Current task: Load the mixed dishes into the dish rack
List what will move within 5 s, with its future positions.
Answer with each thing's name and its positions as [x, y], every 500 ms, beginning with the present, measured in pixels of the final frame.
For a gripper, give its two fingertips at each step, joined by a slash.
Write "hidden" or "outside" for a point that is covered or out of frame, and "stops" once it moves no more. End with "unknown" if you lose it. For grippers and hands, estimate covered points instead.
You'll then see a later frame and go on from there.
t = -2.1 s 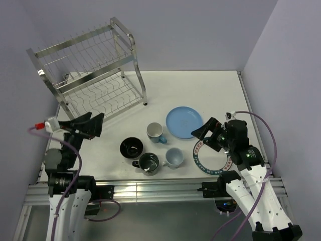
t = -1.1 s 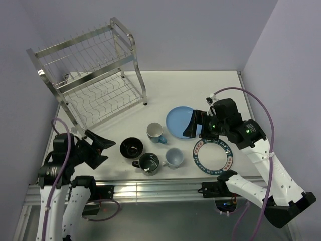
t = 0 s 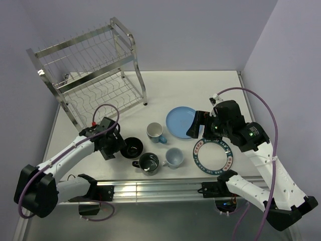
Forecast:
tan bowl with black interior: [131, 148] [131, 145] [126, 136] [131, 133] [137, 131] [138, 131] [139, 131] [143, 130] [140, 120] [125, 102] [112, 88]
robot's left gripper: [114, 157]/[126, 149] [123, 151]/[123, 151] [118, 142]/[118, 142] [125, 140]/[125, 140] [131, 137]/[131, 137] [134, 137]/[134, 137] [134, 137]/[134, 136] [126, 142]/[131, 134] [100, 139]/[107, 130] [98, 135]/[105, 129] [89, 141]/[96, 139]
robot's right gripper: [187, 133]/[203, 134] [188, 135]/[204, 136] [175, 137]/[189, 136] [150, 140]/[159, 135] [139, 139]/[150, 134] [137, 134]/[148, 132] [138, 133]/[147, 132] [143, 135]/[154, 132] [137, 123]/[148, 117] [119, 109]/[130, 102] [103, 93]/[115, 88]

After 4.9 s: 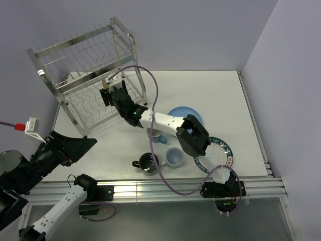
tan bowl with black interior: [112, 88] [114, 88] [116, 88] [120, 86] [125, 85] [130, 90] stops
robot's left gripper: [89, 142]/[96, 138] [83, 139]/[91, 140] [86, 140]/[95, 141] [89, 140]/[99, 141] [90, 140]/[100, 141] [90, 140]/[100, 142] stops
robot's right gripper: [105, 94]/[117, 89] [106, 97]/[117, 92] [111, 93]/[122, 88] [116, 92]/[125, 85] [122, 90]/[131, 84] [127, 94]/[136, 87] [127, 92]/[136, 86] [127, 94]/[136, 87] stops

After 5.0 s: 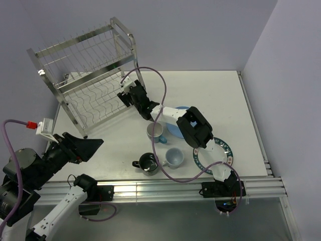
blue mug with yellow flower: [156, 133] [156, 133] [156, 133] [156, 133] [156, 133] [157, 132] [155, 118] [153, 96] [153, 96] stops
robot's left gripper: [93, 140]/[102, 139] [102, 144]/[113, 141] [114, 146]/[125, 142] [133, 132]/[143, 127] [145, 129]/[154, 126] [149, 134]/[151, 134] [147, 121]/[148, 121] [147, 98]/[147, 98] [146, 96]/[146, 96] [143, 97]/[144, 97] [143, 98]/[143, 98]
robot's right gripper: [126, 96]/[137, 88] [127, 96]/[139, 87] [140, 80]/[159, 77] [171, 117]/[189, 116] [183, 116]/[200, 118] [186, 115]/[204, 117] [175, 110]/[190, 112] [168, 104]/[170, 114] [168, 99]/[164, 110] [165, 103]/[161, 112] [160, 106]/[158, 114]

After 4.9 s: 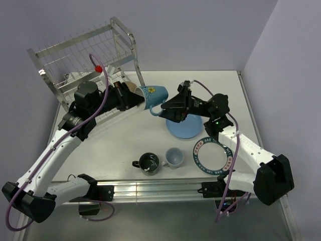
blue mug with yellow flower: [152, 98] [152, 98] [150, 97] [134, 118] [107, 120] [87, 111] [89, 105] [96, 99] [104, 97] [109, 95] [107, 93]
robot's left gripper: [143, 98]/[144, 98] [144, 99]/[144, 99] [131, 100]/[142, 97] [80, 113]/[94, 107] [72, 122]/[87, 116] [69, 126]/[82, 121] [70, 127]/[84, 121] [74, 128]/[87, 121] [74, 129]/[87, 123] stops
robot's right gripper: [161, 106]/[158, 114] [154, 104]/[153, 109] [149, 106]/[148, 107] [141, 125]/[143, 124] [112, 132]/[114, 131] [86, 117]/[88, 116] [92, 117]/[94, 116] [101, 106]/[103, 105] [110, 103]/[112, 102] [112, 103]/[114, 102] [112, 102]/[116, 100]

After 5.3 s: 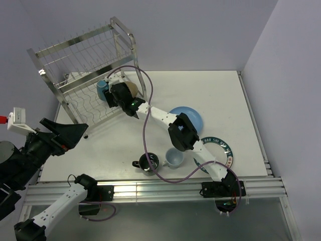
dark gray mug with black handle: [148, 164] [148, 164] [148, 164] [148, 164] [148, 164] [148, 164] [148, 164] [148, 164] [148, 163] [151, 162] [145, 132]
robot's left gripper: [74, 130]/[86, 123] [76, 130]/[89, 124] [78, 130]/[91, 123] [80, 130]/[92, 123] [80, 133]/[91, 124] [88, 130]/[100, 122] [114, 144]/[130, 137] [134, 151]/[151, 152] [134, 155]/[150, 159] [142, 160]/[146, 161] [134, 147]/[134, 147]
robot's right gripper: [108, 99]/[116, 95] [107, 99]/[116, 94] [109, 100]/[111, 99] [104, 91]/[104, 91] [101, 96]/[101, 96] [105, 101]/[105, 101] [156, 90]/[162, 89] [198, 108]/[206, 109] [199, 110]/[206, 110] [198, 108]/[206, 109] [191, 109]/[199, 109]

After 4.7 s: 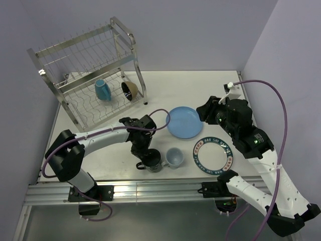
dark gray mug with black handle: [151, 161] [141, 117] [145, 88] [141, 84] [137, 79] [140, 81] [136, 82] [141, 84] [125, 100] [101, 104] [92, 102]
robot's left gripper: [144, 160]/[144, 160] [133, 122]/[134, 122] [144, 95]/[144, 94] [141, 88]/[141, 87] [141, 88]/[141, 87] [145, 89]/[145, 89] [148, 95]/[143, 85] [125, 102]/[128, 87] [85, 101]/[99, 95] [86, 98]/[99, 94] [85, 106]/[98, 103]
robot's right gripper: [198, 108]/[206, 109] [184, 108]/[191, 107] [171, 105]/[173, 101] [160, 101]/[161, 97] [151, 94]/[150, 91] [142, 100]/[140, 97] [137, 98]/[137, 98] [142, 99]/[143, 99] [128, 119]/[129, 119] [99, 112]/[100, 111] [94, 114]/[95, 113]

